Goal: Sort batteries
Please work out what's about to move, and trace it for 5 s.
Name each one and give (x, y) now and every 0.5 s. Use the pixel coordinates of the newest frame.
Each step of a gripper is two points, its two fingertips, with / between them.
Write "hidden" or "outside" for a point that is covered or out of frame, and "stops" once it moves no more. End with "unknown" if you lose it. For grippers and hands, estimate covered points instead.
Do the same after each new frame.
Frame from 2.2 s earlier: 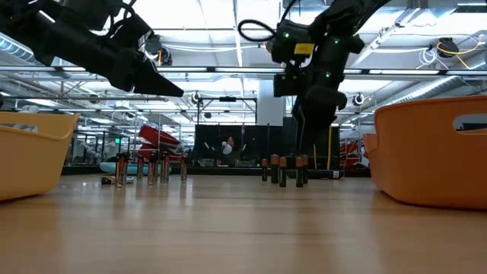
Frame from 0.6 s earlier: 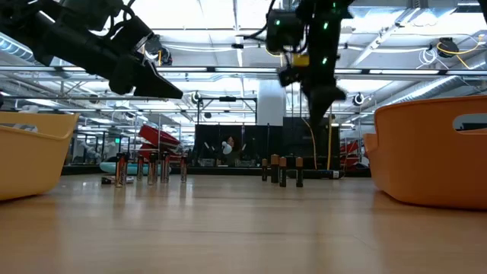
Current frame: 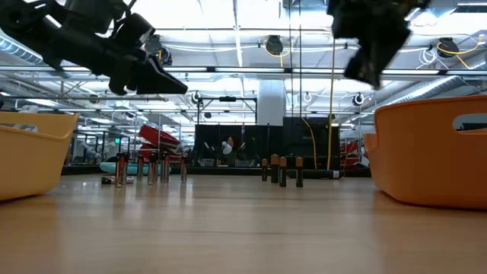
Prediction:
thick black and copper battery: (275, 169) (275, 169) (275, 169) (275, 169) (275, 169) (276, 169) (294, 180) stops
robot's left gripper: (188, 88)/(187, 90) (195, 72)/(195, 73) (194, 77)/(195, 77) (199, 102)/(199, 103) (204, 102)/(204, 103) (204, 103)/(204, 104) (203, 106)/(203, 107) stops
robot's right gripper: (375, 76)/(373, 78) (404, 116)/(400, 130) (317, 98)/(318, 102) (280, 125)/(276, 127) (272, 141)/(266, 142) (273, 163)/(267, 163) (285, 169)/(281, 169) (289, 160)/(287, 161) (273, 156)/(273, 157) (261, 163)/(262, 164) (257, 174)/(258, 174)

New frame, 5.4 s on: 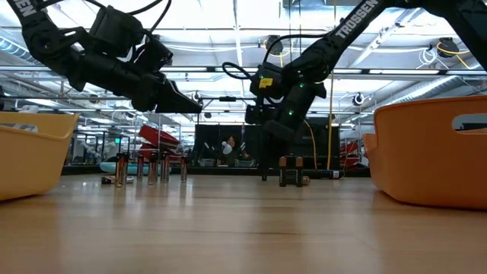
slim black and copper battery: (264, 170) (305, 111) hidden hidden hidden hidden hidden hidden hidden hidden hidden
slim black and copper battery: (282, 172) (282, 172) (282, 172) (282, 172) (282, 172) (282, 172) (282, 172) (282, 172) (282, 172) (298, 155) (314, 137)
slim black and copper battery: (299, 172) (299, 172) (299, 172) (299, 172) (299, 172) (299, 172) (299, 172) (299, 172) (308, 179) (329, 185) (351, 187)
robot's left gripper: (202, 109)/(201, 110) (200, 113)/(200, 114) (201, 112)/(200, 113) (203, 117)/(203, 118) (218, 86)/(219, 85) (221, 76)/(222, 75) (220, 80)/(220, 80) (220, 80)/(220, 80) (220, 80)/(220, 80) (220, 80)/(220, 80) (218, 86)/(218, 85)
robot's right gripper: (258, 174)/(258, 174) (288, 102)/(288, 103) (389, 126)/(388, 128) (396, 120)/(386, 132) (316, 101)/(314, 107) (293, 132)/(289, 136) (283, 161)/(277, 162) (282, 183)/(277, 183) (280, 184)/(280, 184) (276, 176)/(276, 176) (338, 92)/(337, 93)

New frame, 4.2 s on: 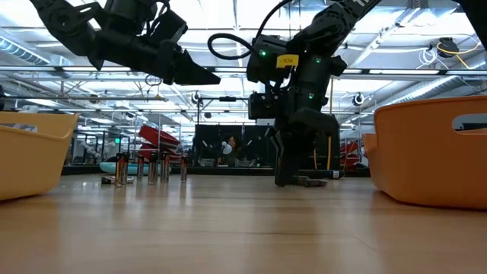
thick black and copper battery: (295, 180) (295, 180) (295, 180) (295, 180) (295, 180) (295, 180) (295, 180) (295, 180) (287, 178) (255, 158) (196, 107)
slim black and copper battery: (282, 172) (308, 143) hidden hidden hidden hidden hidden hidden hidden hidden hidden
slim black and copper battery: (314, 183) (338, 185) (359, 188) (363, 188) stops
robot's left gripper: (220, 80)/(220, 80) (220, 81)/(220, 80) (218, 86)/(218, 86) (218, 86)/(218, 85) (233, 94)/(232, 93) (275, 120)/(272, 119) (294, 153)/(288, 153) (304, 172)/(298, 178) (293, 187)/(291, 189) (260, 159)/(258, 160) (200, 110)/(198, 109)
robot's right gripper: (280, 184)/(279, 184) (291, 165)/(291, 165) (382, 99)/(380, 101) (390, 112)/(383, 120) (306, 102)/(306, 104) (314, 97)/(315, 99) (324, 89)/(324, 90) (329, 88)/(329, 91) (327, 96)/(328, 98) stops

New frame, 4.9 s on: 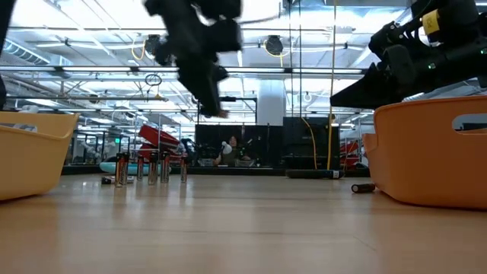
thick black and copper battery: (214, 113) (125, 86) (61, 92) hidden hidden hidden hidden hidden hidden hidden hidden
robot's left gripper: (217, 115)/(216, 114) (128, 85)/(125, 82) (75, 101)/(70, 97) outside outside outside (30, 120)/(8, 119) (13, 144)/(13, 142) outside outside/(13, 172) outside
robot's right gripper: (331, 99)/(331, 101) (323, 75)/(325, 77) (317, 83)/(318, 84) (316, 72)/(317, 74) (316, 74)/(317, 76) (316, 75)/(317, 77) (316, 76)/(317, 78) (316, 76)/(317, 79) (316, 70)/(317, 72) (316, 65)/(317, 67) (316, 65)/(317, 68)

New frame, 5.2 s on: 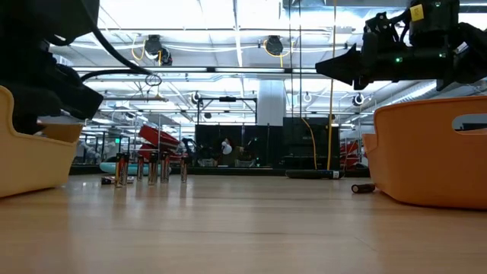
thick black and copper battery: hidden hidden hidden (184, 92) (214, 87) (243, 82) (245, 82) (245, 89) (307, 102) hidden hidden
robot's left gripper: outside outside (78, 83)/(78, 76) (181, 100)/(180, 95) (226, 93)/(224, 88) (244, 86)/(242, 80) (250, 81)/(248, 76) (254, 97)/(251, 87) (242, 114)/(238, 103) (262, 111)/(257, 107) (272, 115)/(270, 115)
robot's right gripper: (316, 66)/(317, 68) (315, 68)/(316, 71) (315, 74)/(316, 77) (315, 73)/(309, 76) (282, 62)/(273, 63) (254, 68)/(247, 67) (252, 73)/(249, 72) (254, 82)/(253, 82) (303, 100)/(301, 99) (402, 99)/(399, 101) (431, 115)/(422, 124)

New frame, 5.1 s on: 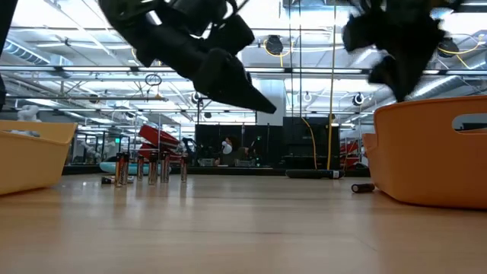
slim black and copper battery: (363, 188) (363, 188) (363, 188) (363, 188) (363, 188) (360, 186) (342, 174) hidden hidden hidden hidden
orange plastic basket: (431, 153) (431, 153) (436, 153) (440, 153) stops
robot's left gripper: (276, 110)/(275, 110) (272, 103)/(275, 105) (256, 107)/(257, 108) (251, 114)/(253, 117) (251, 113)/(253, 116) (249, 116)/(251, 121) (248, 117)/(250, 122) (247, 119)/(250, 123) (234, 107)/(236, 109) (196, 111)/(197, 109) (184, 122)/(188, 118)
robot's right gripper: (409, 98)/(402, 106) (336, 114)/(329, 122) (347, 159)/(340, 164) (385, 161)/(375, 165) (371, 184)/(358, 183) (368, 197)/(359, 194) (342, 176)/(342, 176) (374, 104)/(374, 104) (401, 120)/(394, 122) (303, 92)/(303, 92) (282, 97)/(284, 97)

